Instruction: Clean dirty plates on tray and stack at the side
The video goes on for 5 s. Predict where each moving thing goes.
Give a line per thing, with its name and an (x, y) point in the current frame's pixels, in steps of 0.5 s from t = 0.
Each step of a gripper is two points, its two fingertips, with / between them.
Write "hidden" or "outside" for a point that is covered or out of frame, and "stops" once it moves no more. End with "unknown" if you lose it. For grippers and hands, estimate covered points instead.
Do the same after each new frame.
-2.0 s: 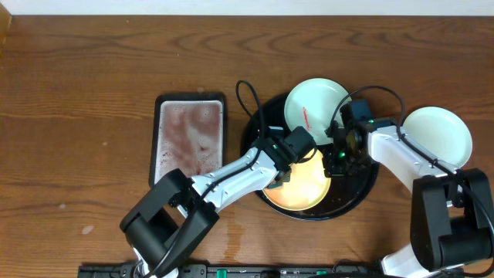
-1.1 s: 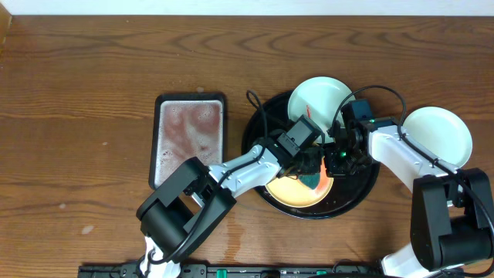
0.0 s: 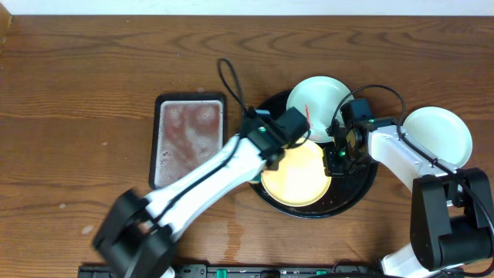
yellow plate: (296, 173) (298, 171) (299, 169) (298, 165) (295, 160) (293, 158) (293, 159) (294, 159) (294, 159) (306, 154) (341, 140)
green and yellow sponge: (261, 165) (230, 163) (199, 160) (186, 159) stops
robot's left gripper: (247, 154)/(249, 154) (189, 137)/(192, 136) (178, 146)/(197, 140) (167, 148)/(199, 139) stops
robot's right gripper: (328, 173)/(328, 173) (328, 170)/(329, 170) (327, 161)/(327, 161) (342, 153)/(342, 153) (328, 151)/(328, 151) (321, 154)/(321, 154) (322, 153)/(322, 153) (322, 153)/(322, 153) (322, 153)/(322, 153) (327, 151)/(327, 151) (370, 132)/(370, 132)

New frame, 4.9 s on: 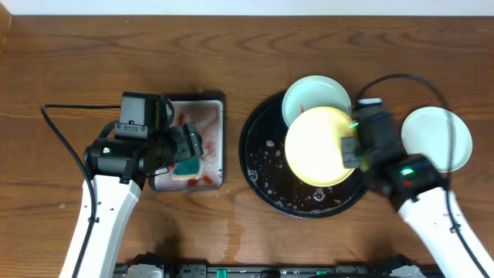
yellow plate: (322, 147) (416, 114) (426, 127) (436, 137) stops
mint green plate: (316, 108) (316, 108) (316, 108) (318, 110) (329, 121) (324, 133) (323, 135) (315, 131) (307, 150) (304, 165) (304, 165)
robot's left gripper: (168, 148)/(199, 139) (168, 148)/(199, 140) (168, 148)/(199, 139) (168, 148)/(199, 139) (168, 148)/(199, 140) (168, 148)/(199, 140) (168, 148)/(199, 139) (168, 148)/(199, 140) (168, 148)/(199, 140) (168, 150)/(199, 141) (168, 158)/(191, 152)
robot's right gripper: (358, 137)/(358, 137) (454, 133)/(454, 133) (458, 135)/(468, 147) (358, 100)/(376, 99) (350, 104)/(350, 104) (353, 107)/(368, 104) (332, 118)/(348, 108) (341, 114)/(341, 114) (340, 153)/(340, 153) (331, 158)/(340, 160) (335, 157)/(344, 157)

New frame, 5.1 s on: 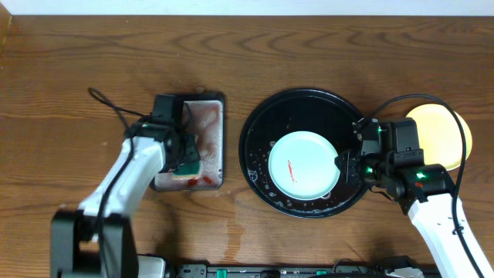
green and yellow sponge: (186, 159) (187, 158) (187, 159) (208, 154) (235, 148) (295, 160) (290, 165) (284, 162) (308, 167) (301, 166) (302, 162)
robot's left gripper: (172, 160)/(192, 154) (183, 159)/(188, 157) (177, 157)/(200, 151) (184, 161)/(186, 161) (232, 145)/(234, 145) (299, 157)/(301, 157) (292, 166)/(294, 166) (271, 157)/(273, 157) (316, 165)/(318, 164) (299, 168)/(301, 168) (268, 154)/(270, 154)
robot's right gripper: (336, 161)/(343, 161) (337, 165)/(343, 165) (337, 167)/(344, 167) (339, 169)/(347, 170) (331, 162)/(341, 162) (334, 160)/(334, 160) (333, 163)/(333, 163) stops

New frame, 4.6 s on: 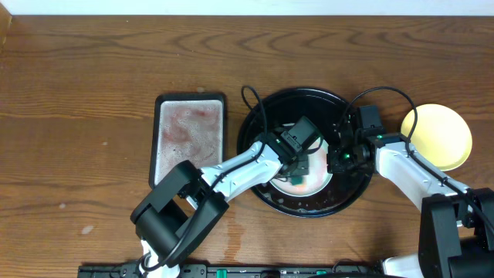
green and yellow sponge: (297, 166) (303, 161) (309, 155) (308, 171) (272, 153) (225, 149) (189, 148) stops
robot's left gripper: (288, 165)/(290, 165) (276, 152)/(278, 152) (315, 157)/(316, 157) (308, 173)/(310, 173) (265, 149)/(267, 149) (219, 130)/(222, 130) (182, 143)/(194, 139) (179, 149)/(203, 143) (175, 151)/(205, 143) stops
robot's right gripper: (331, 164)/(331, 164) (331, 165)/(331, 165) (333, 164)/(333, 164) (333, 164)/(333, 164) (333, 164)/(333, 164) (333, 164)/(333, 164) (333, 163)/(333, 163) (333, 158)/(333, 158) (343, 146)/(343, 146) (331, 147)/(331, 147) (322, 153)/(322, 153)

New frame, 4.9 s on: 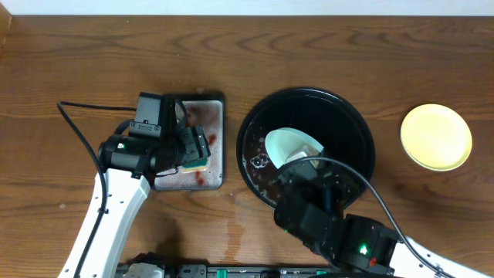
mint green plate: (299, 157) (302, 157) (305, 157) (308, 157) (308, 157) (303, 157) (303, 151) (313, 139) (367, 131) (433, 124) (432, 128)
robot's right gripper: (323, 152)/(323, 152) (324, 152)/(324, 152) (325, 152)/(325, 152) (328, 151)/(328, 151) (328, 151)/(328, 151) (328, 151)/(328, 151) (327, 144)/(327, 144) (334, 141)/(334, 141) (379, 131)/(379, 131) (463, 146)/(463, 146) (439, 110)/(447, 121)

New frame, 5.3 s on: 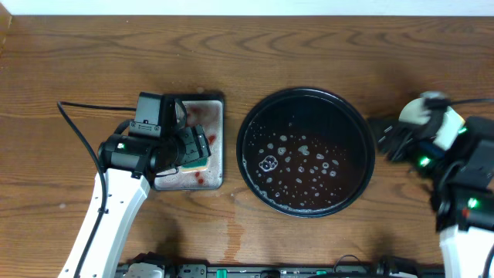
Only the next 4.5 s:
robot's left gripper: (175, 152)/(206, 143) (175, 152)/(206, 143) (175, 152)/(206, 143) (175, 152)/(206, 143) (175, 152)/(206, 143) (175, 152)/(206, 143) (165, 147)/(197, 139) (143, 155)/(174, 152) (146, 159)/(176, 155) (145, 160)/(174, 156)
robot's right gripper: (367, 121)/(380, 122) (299, 172)/(324, 153) (312, 157)/(345, 135) (330, 172)/(368, 156) stops

